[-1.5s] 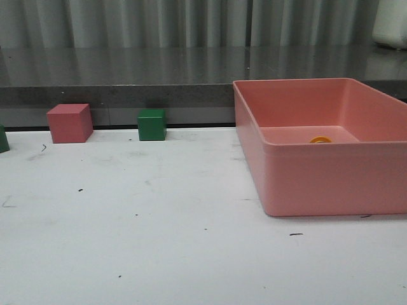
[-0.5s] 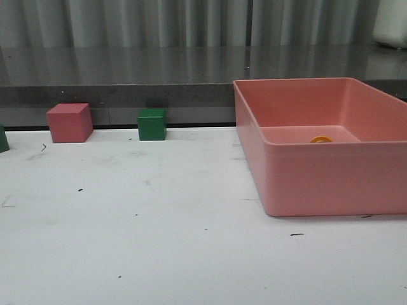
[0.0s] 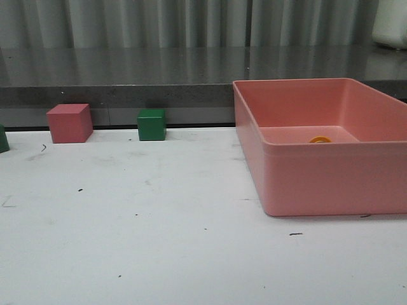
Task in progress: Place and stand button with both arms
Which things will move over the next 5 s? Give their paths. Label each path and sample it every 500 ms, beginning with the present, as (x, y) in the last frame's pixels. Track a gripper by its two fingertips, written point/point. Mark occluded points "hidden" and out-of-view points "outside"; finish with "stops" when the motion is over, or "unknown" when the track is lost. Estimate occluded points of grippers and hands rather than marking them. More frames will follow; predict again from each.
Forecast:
yellow-capped push button: (325, 159) (325, 159) (325, 159) (325, 159) (325, 159) (325, 159) (325, 159) (325, 159) hidden (301, 102) (184, 110)
robot's right gripper: outside outside outside outside (366, 82)/outside (327, 125)/(370, 125) (305, 150)/(345, 151) (306, 170)/(343, 170) (314, 167)/(339, 167) (284, 97)/(311, 98) (149, 121)/(181, 122)

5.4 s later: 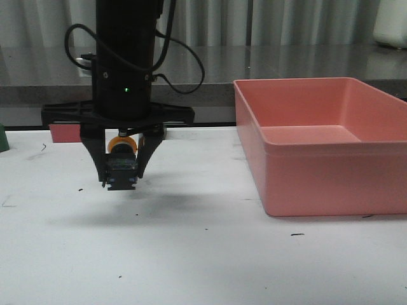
yellow-capped push button: (121, 163) (121, 182) (125, 184) stops
robot's left gripper: outside outside outside outside outside outside outside outside outside outside/(46, 43) (72, 121)/(121, 120)
robot's right gripper: (103, 176)/(134, 175) (103, 193)/(132, 193) (100, 191)/(135, 192) (88, 101)/(127, 103) outside outside outside stops

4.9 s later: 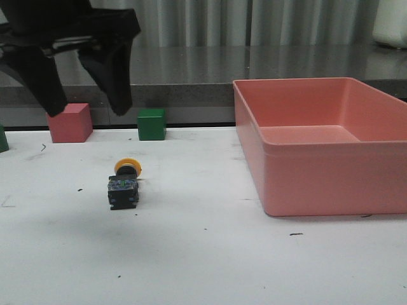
yellow-capped push button: (125, 184) (125, 184) (125, 184) (125, 184) (125, 184) (124, 184) (115, 157) (52, 115) hidden hidden hidden
robot's left gripper: (64, 112)/(114, 111) (86, 156)/(133, 156) (101, 176)/(144, 176) (101, 187)/(142, 184) (104, 177)/(146, 174) (112, 188)/(141, 186) (115, 169)/(135, 169) (68, 103)/(88, 104) outside/(3, 72) outside (2, 135)/(23, 136)

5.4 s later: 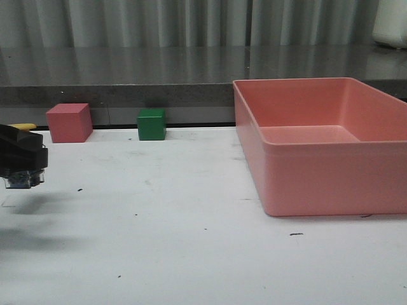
yellow-capped push button: (23, 157) (38, 166) (29, 177) (24, 182) (22, 185) stops
robot's left gripper: (17, 152)/(37, 152) (35, 162)/(54, 163) (25, 174)/(44, 175) outside/(24, 198) outside outside outside outside stops

